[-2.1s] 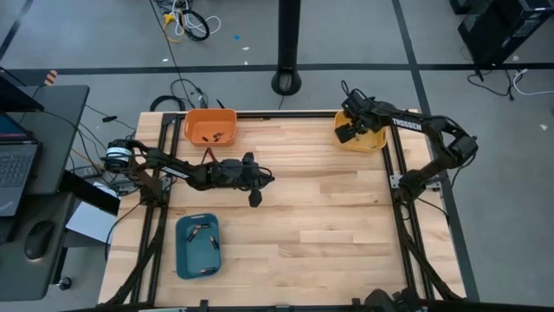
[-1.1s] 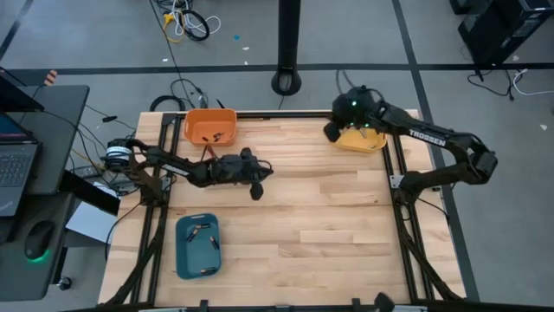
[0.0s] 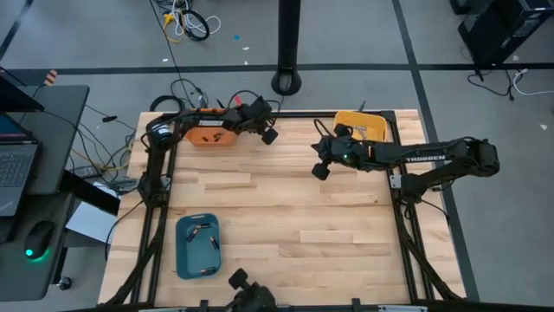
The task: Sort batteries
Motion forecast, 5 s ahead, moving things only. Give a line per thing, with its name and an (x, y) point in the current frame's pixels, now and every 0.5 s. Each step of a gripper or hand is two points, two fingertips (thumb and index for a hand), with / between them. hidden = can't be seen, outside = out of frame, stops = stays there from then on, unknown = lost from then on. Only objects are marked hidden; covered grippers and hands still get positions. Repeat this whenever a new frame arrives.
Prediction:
robot's left gripper: (264, 124)/(264, 124) (261, 120)/(262, 120) (260, 117)/(260, 117) (260, 118)/(261, 119) (263, 117)/(263, 117) (259, 130)/(259, 130) (259, 127)/(259, 128) (259, 126)/(260, 132) (257, 128)/(259, 135) (257, 133)/(258, 137) (256, 133)/(256, 134)

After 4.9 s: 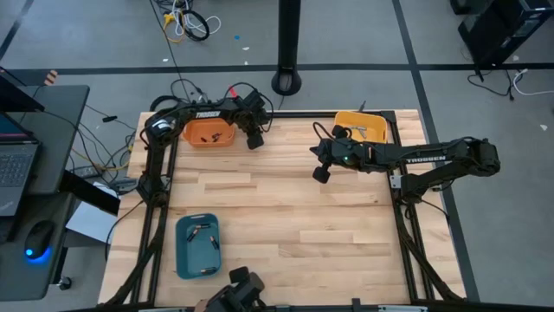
robot's left gripper: (256, 134)/(257, 135) (258, 129)/(258, 130) (242, 115)/(243, 116) (214, 128)/(214, 128) (212, 133)/(213, 134) (215, 128)/(218, 131) (225, 112)/(229, 115) (234, 129)/(237, 133) (235, 133)/(238, 137) stops
robot's right gripper: (310, 150)/(311, 149) (310, 154)/(310, 154) (311, 158)/(311, 158) (310, 160)/(310, 160) (309, 159)/(309, 159) (310, 159)/(311, 159) (338, 133)/(338, 133) (350, 123)/(350, 123) (337, 123)/(337, 123) (332, 116)/(332, 116) (321, 128)/(321, 128)

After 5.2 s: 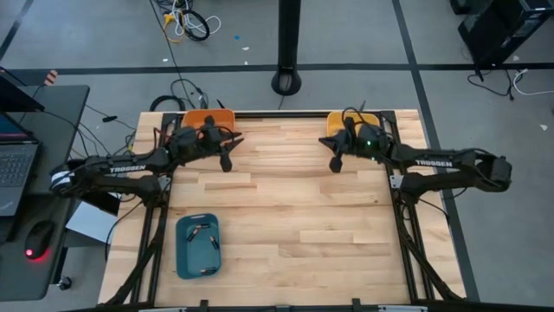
robot's left gripper: (242, 134)/(244, 139) (246, 140)/(248, 146) (249, 149)/(250, 155) (250, 152)/(251, 156) (244, 155)/(245, 155) (225, 161)/(225, 161) (214, 163)/(214, 163) (212, 163)/(212, 163) (212, 164)/(212, 164) (216, 166)/(216, 166) (216, 166)/(217, 167)
robot's right gripper: (319, 139)/(319, 138) (324, 152)/(324, 152) (332, 160)/(332, 160) (333, 165)/(333, 165) (338, 166)/(338, 166) (341, 173)/(341, 173) (343, 173)/(343, 173) (343, 172)/(343, 172) (345, 165)/(345, 164) (346, 158)/(346, 158) (344, 160)/(344, 159)

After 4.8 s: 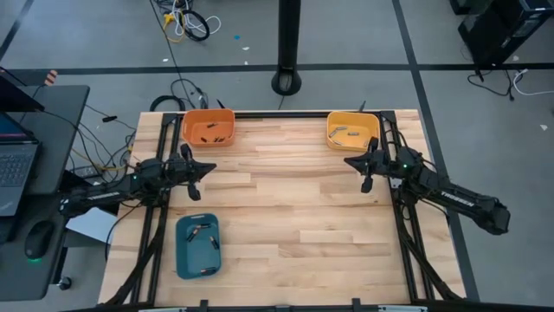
human hand: outside outside outside outside (41, 267)/(29, 249) (45, 253)/(36, 236) (44, 247)/(37, 231) stops

